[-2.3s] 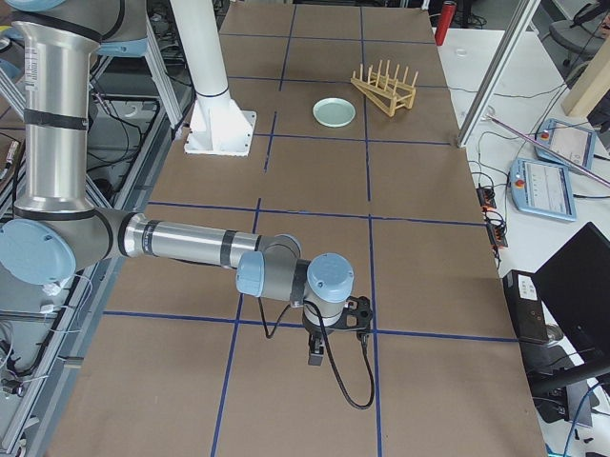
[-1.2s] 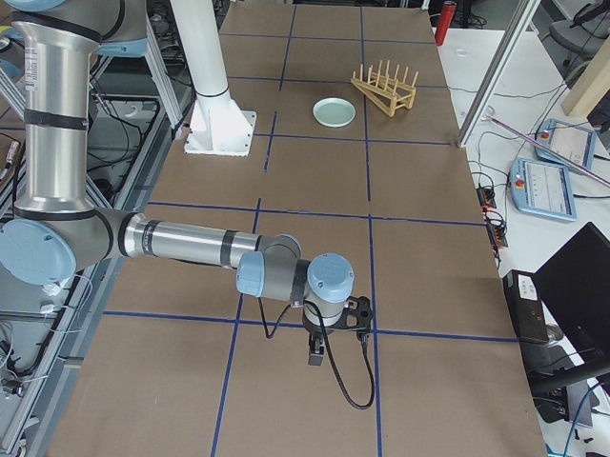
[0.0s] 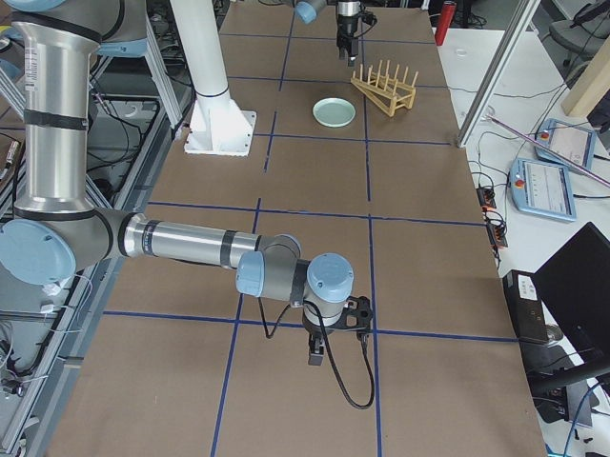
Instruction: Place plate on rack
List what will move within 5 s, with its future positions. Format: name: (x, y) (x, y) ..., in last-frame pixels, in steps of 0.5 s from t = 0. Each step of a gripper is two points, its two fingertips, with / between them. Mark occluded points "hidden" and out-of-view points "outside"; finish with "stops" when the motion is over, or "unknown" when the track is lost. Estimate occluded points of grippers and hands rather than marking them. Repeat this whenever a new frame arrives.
pale green plate: (334, 112) (334, 112) (334, 112) (334, 112) (333, 112) (333, 112) (332, 111) (347, 92) (367, 66) (386, 41) (406, 28)
robot's left gripper: (341, 65)/(349, 71) (329, 98)/(337, 108) (332, 112)/(339, 124) (334, 115)/(340, 128) (335, 120)/(340, 132) (335, 125)/(339, 133) (336, 129)/(336, 130) (343, 108)/(343, 108) (368, 68)/(369, 68) (395, 32)/(395, 32) (416, 7)/(416, 6)

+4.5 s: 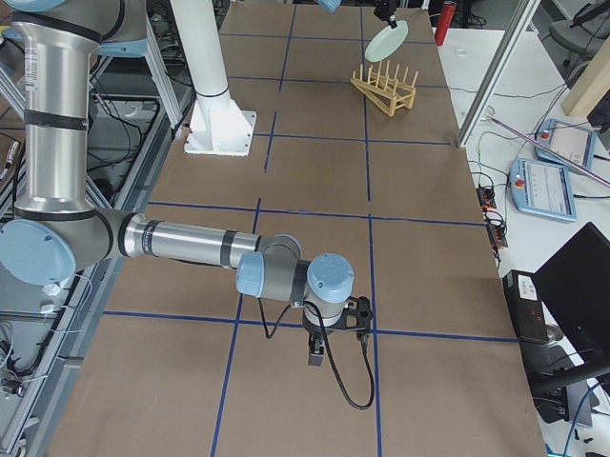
pale green plate: (386, 41) (405, 28) (417, 22) (414, 30) (409, 40) (405, 48) (407, 50) (408, 52) (407, 57) (405, 62) (404, 65)
robot's left gripper: (394, 33)/(394, 33) (416, 7)/(416, 7) (421, 2)/(421, 2) (414, 16)/(414, 15) (407, 28)/(407, 28) (408, 34)/(408, 34) (409, 37)/(409, 37) (411, 39)/(411, 38) (410, 43)/(411, 43) (407, 52)/(407, 52) (406, 56)/(406, 56)

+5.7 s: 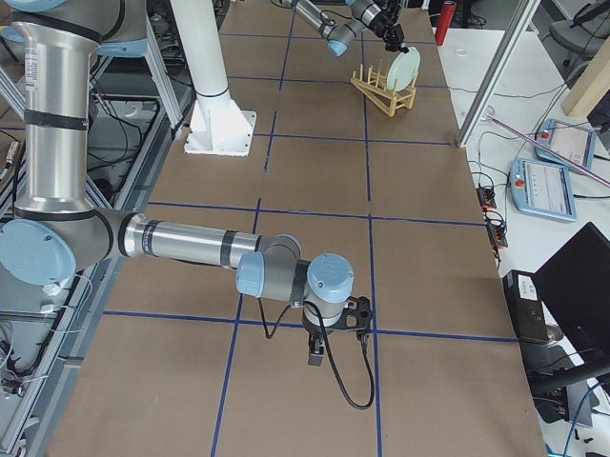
robot's left gripper: (406, 58)/(406, 57) (402, 60)/(408, 48) (410, 40)/(416, 22) (411, 24)/(419, 15) (401, 18)/(405, 22) outside/(386, 3) outside outside outside stops

